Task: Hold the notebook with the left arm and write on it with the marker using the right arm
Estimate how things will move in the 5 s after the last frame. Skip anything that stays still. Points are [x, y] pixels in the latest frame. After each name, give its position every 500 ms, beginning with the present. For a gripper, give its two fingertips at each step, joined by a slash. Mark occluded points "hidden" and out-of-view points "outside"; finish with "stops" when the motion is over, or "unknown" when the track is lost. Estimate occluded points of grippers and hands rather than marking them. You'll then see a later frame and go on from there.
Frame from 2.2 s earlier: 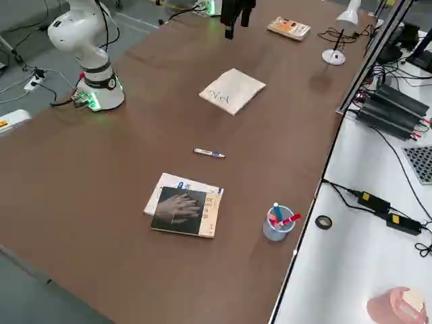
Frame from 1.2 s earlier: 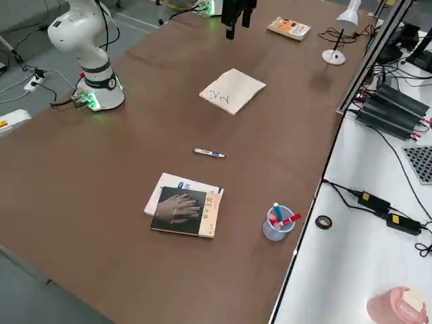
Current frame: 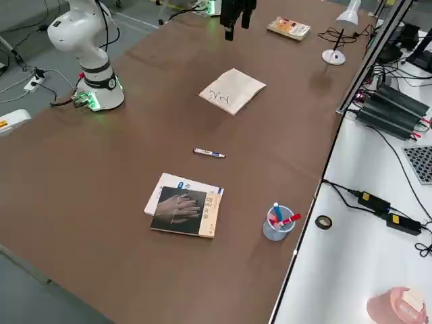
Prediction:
right black gripper: outside outside [272, 8]/[275, 5] [263, 26]/[268, 20] [258, 41]/[263, 35] [256, 53]/[259, 49] [253, 66]/[255, 63] [249, 71]/[250, 69] [245, 75]/[247, 73] [247, 78]/[249, 76] [249, 80]/[251, 78]

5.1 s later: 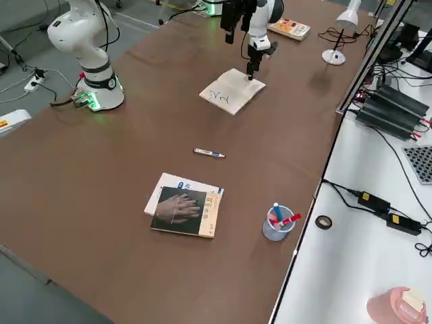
left black gripper: [229, 43]/[245, 31] [229, 44]/[245, 32] [229, 44]/[245, 32] [230, 48]/[245, 36] [233, 66]/[244, 51] [234, 86]/[242, 69] [229, 113]/[235, 94] [216, 125]/[222, 109] [211, 138]/[215, 121] [208, 150]/[210, 134] [206, 155]/[209, 140]

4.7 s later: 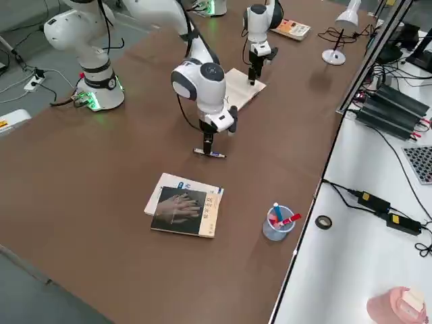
white and blue marker: [209, 153] [209, 153] [209, 153] [209, 153] [209, 153] [209, 155] [208, 156] [208, 156] [210, 150] [215, 137] [219, 123]
left black gripper: [207, 154]/[209, 138] [206, 156]/[209, 141] [206, 159]/[208, 143] [204, 160]/[206, 145] [202, 161]/[203, 147] [201, 161]/[202, 150] [201, 160]/[201, 153] [200, 159]/[200, 153] [201, 152]/[203, 146] [207, 136]/[209, 131] [213, 121]/[216, 116]

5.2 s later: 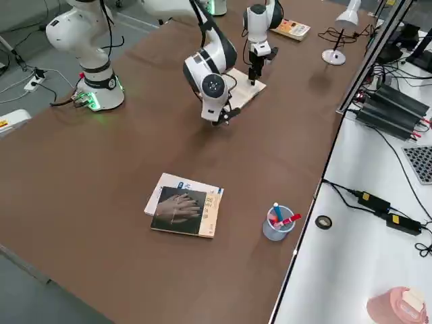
white and blue marker: [221, 117] hidden hidden hidden hidden hidden hidden hidden [216, 89] [214, 89] [211, 90]
left black gripper: [215, 115]/[218, 110] [220, 99]/[222, 95] [221, 92]/[222, 88] [222, 86]/[222, 82] [221, 84]/[221, 80] [220, 84]/[219, 80] [217, 84]/[216, 80] [215, 84]/[214, 81] [213, 85]/[211, 81] [211, 85]/[209, 82] [209, 86]/[207, 82]

